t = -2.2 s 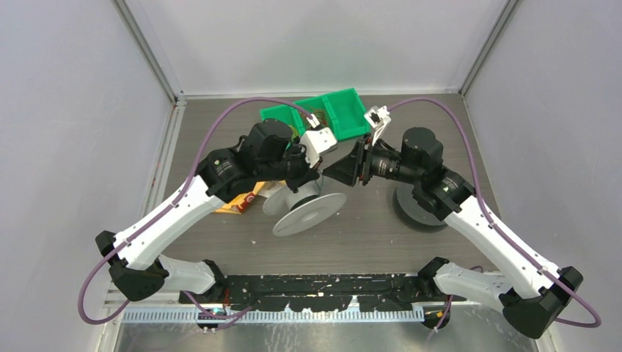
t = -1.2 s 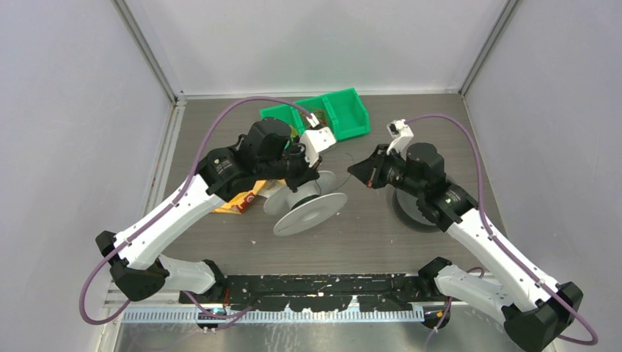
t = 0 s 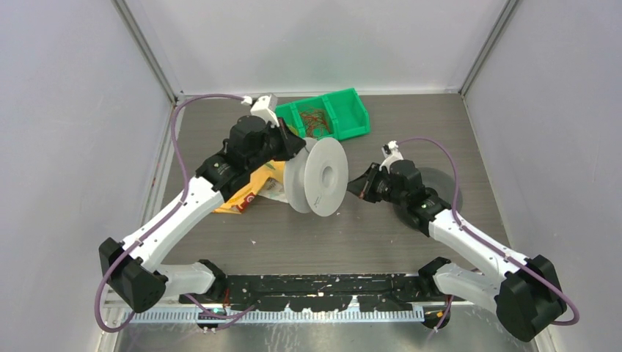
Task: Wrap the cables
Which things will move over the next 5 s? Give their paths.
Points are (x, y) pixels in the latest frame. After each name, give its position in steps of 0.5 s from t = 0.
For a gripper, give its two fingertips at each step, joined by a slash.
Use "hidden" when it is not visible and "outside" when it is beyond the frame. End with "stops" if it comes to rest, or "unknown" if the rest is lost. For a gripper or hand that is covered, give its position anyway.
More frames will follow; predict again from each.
white spool: (316, 176) (315, 174) (310, 183) (304, 183) (297, 168) (292, 151) (293, 160) (300, 175) (303, 189) (298, 194) (293, 199)
thin green cable: (320, 177) (317, 174) (311, 181) (304, 181) (297, 166) (292, 149) (294, 157) (302, 172) (309, 185) hidden hidden
robot's left gripper: (302, 141)/(303, 141) (290, 150)/(291, 149) (276, 178)/(276, 177) (263, 179)/(264, 178) (264, 163)/(264, 161) (256, 148)/(257, 147) (252, 162)/(253, 161) (264, 165)/(265, 163) (276, 182)/(277, 182) (275, 186)/(276, 185) (269, 186)/(282, 180)
robot's right gripper: (345, 187)/(345, 187) (344, 188)/(344, 188) (338, 196)/(338, 196) (332, 192)/(332, 192) (319, 159)/(319, 159) (311, 147)/(311, 147) (308, 171)/(308, 171) (311, 187)/(311, 187) (312, 206)/(312, 206) (312, 207)/(312, 207) (310, 202)/(310, 202)

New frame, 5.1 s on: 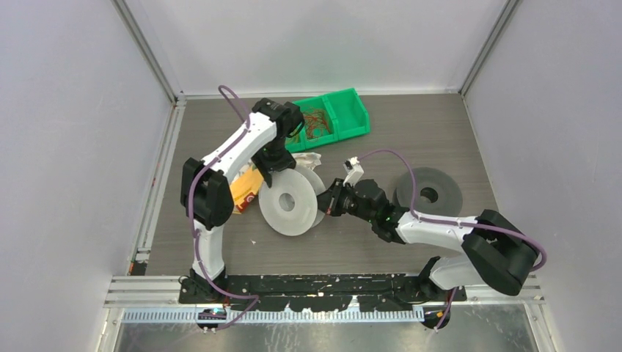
white spool: (292, 200) (292, 199) (290, 201) (286, 206) (282, 218) stops
dark grey spool: (428, 197) (428, 197) (428, 197) (428, 197) (428, 197) (428, 197) (428, 197) (411, 197) (399, 197) stops
robot's left gripper: (270, 186)/(284, 179) (276, 181)/(293, 173) (274, 179)/(293, 173) (277, 178)/(295, 174) (286, 174)/(306, 172) (289, 160)/(311, 160) (333, 183)/(352, 189) (308, 165)/(328, 166) (290, 156)/(309, 153) (266, 155)/(285, 148) (272, 159)/(290, 152)
robot's right gripper: (310, 201)/(310, 201) (306, 194)/(306, 194) (308, 187)/(313, 192) (316, 180)/(324, 185) (344, 186)/(359, 192) (378, 180)/(402, 190) (419, 167)/(442, 185) (391, 175)/(411, 192) (371, 178)/(400, 183) (360, 193)/(382, 181) (369, 195)/(385, 182)

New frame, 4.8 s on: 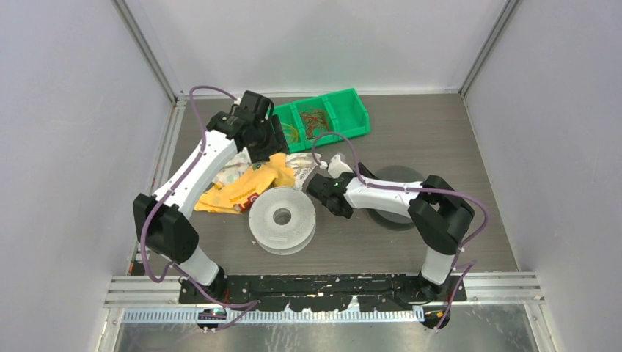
dark grey spool: (398, 196) (398, 196) (375, 180) (375, 174) stops
robot's left gripper: (270, 159)/(288, 152) (273, 161)/(290, 154) (273, 160)/(290, 152) (272, 159)/(290, 152) (272, 161)/(290, 154) (273, 161)/(291, 154) (265, 156)/(284, 150) (260, 125)/(277, 123) (267, 135)/(278, 133) (275, 134)/(285, 132) (270, 137)/(280, 135)
robot's right gripper: (368, 192)/(383, 181) (378, 192)/(382, 189) (383, 162)/(383, 162) (397, 165)/(397, 165) (385, 162)/(399, 164) (378, 162)/(402, 166) (379, 156)/(404, 161) (385, 149)/(413, 154) (390, 149)/(419, 154) stops

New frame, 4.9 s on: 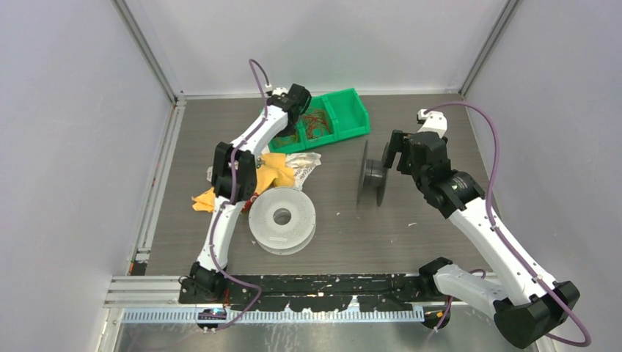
yellow cable: (284, 134) (284, 135) (284, 135) (284, 123) (285, 113) (293, 126) (301, 139) (300, 141) (298, 142) (305, 134) (325, 136)
robot's left gripper: (270, 137)/(280, 135) (268, 133)/(276, 131) (270, 135)/(271, 135) (265, 72)/(267, 71) (255, 30)/(256, 30) (283, 66)/(284, 66) (287, 73)/(288, 73) (289, 77)/(290, 77) (292, 79)/(293, 79) (283, 79)/(284, 79) (216, 116)/(217, 116)
robot's right gripper: (389, 152)/(418, 156) (387, 155)/(415, 158) (388, 157)/(417, 160) (392, 158)/(421, 161) (391, 142)/(420, 146) (321, 161)/(341, 156) (300, 166)/(320, 161) (311, 150)/(330, 150) (305, 146)/(321, 145) (319, 138)/(319, 138) (406, 140)/(406, 140)

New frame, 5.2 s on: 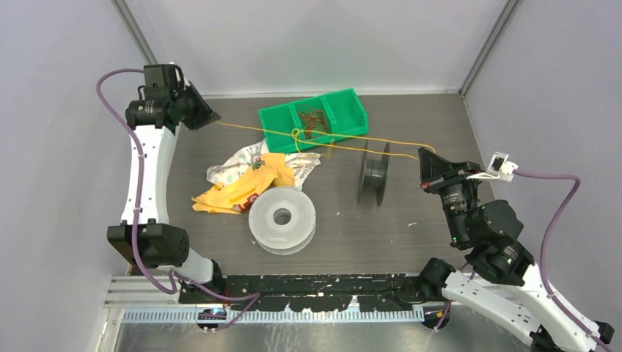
yellow cable: (335, 140) (358, 169) (333, 181) (330, 177) (331, 168) (329, 172) (324, 168) (315, 150) (307, 133) (302, 119) (296, 114)
robot's left gripper: (216, 117)/(217, 117) (229, 122)/(245, 116) (301, 153)/(317, 162) (296, 146)/(313, 156) (290, 167)/(308, 178) (308, 166)/(324, 175) (313, 147)/(314, 148) (295, 115)/(296, 115) (301, 119)/(302, 119) (290, 110)/(291, 110) (223, 97)/(225, 98)
robot's right gripper: (421, 148)/(421, 148) (372, 123)/(372, 123) (340, 138)/(340, 138) (343, 135)/(343, 135) (342, 131)/(342, 131) (340, 132)/(340, 132) (333, 141)/(362, 137) (328, 161)/(355, 159) (323, 148)/(349, 148) (328, 140)/(359, 140) (401, 104)/(435, 114)

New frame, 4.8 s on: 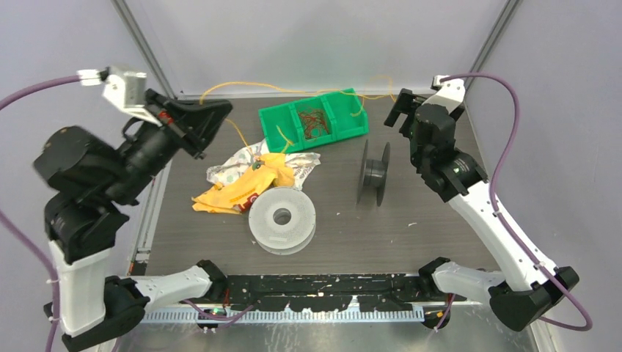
yellow cable: (294, 107) (302, 128) (311, 148) (313, 148) (312, 146) (312, 146) (312, 146) (390, 165) (463, 190) (423, 214) (394, 231)
robot's left gripper: (235, 100)/(236, 101) (261, 101)/(262, 102) (296, 120)/(297, 121) (302, 117)/(303, 117) (303, 116)/(304, 117) (303, 119)/(304, 120) (299, 118)/(300, 118) (273, 131)/(303, 141) (275, 117)/(307, 126) (303, 140)/(329, 149) (322, 160)/(346, 168)
robot's right gripper: (396, 106)/(430, 116) (387, 117)/(420, 122) (360, 137)/(385, 134) (338, 152)/(353, 146) (326, 156)/(340, 152) (319, 141)/(324, 147) (328, 145)/(328, 145) (417, 92)/(417, 92) (582, 64)/(582, 64) (399, 157)/(399, 157) (382, 173)/(382, 173)

